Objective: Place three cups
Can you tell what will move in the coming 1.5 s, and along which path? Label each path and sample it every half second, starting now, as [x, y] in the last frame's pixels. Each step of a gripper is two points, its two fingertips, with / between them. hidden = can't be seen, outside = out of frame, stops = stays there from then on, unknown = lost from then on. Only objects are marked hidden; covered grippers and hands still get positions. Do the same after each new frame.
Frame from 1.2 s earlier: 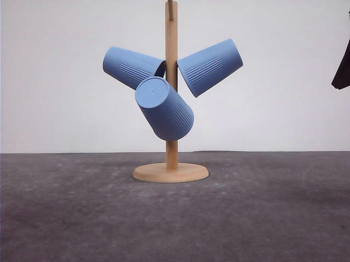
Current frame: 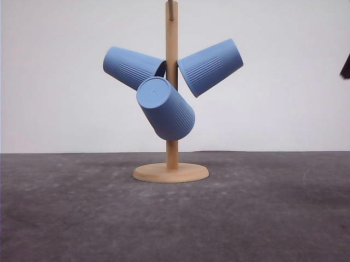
robot's right gripper: [344, 76]/[344, 76] outside stops

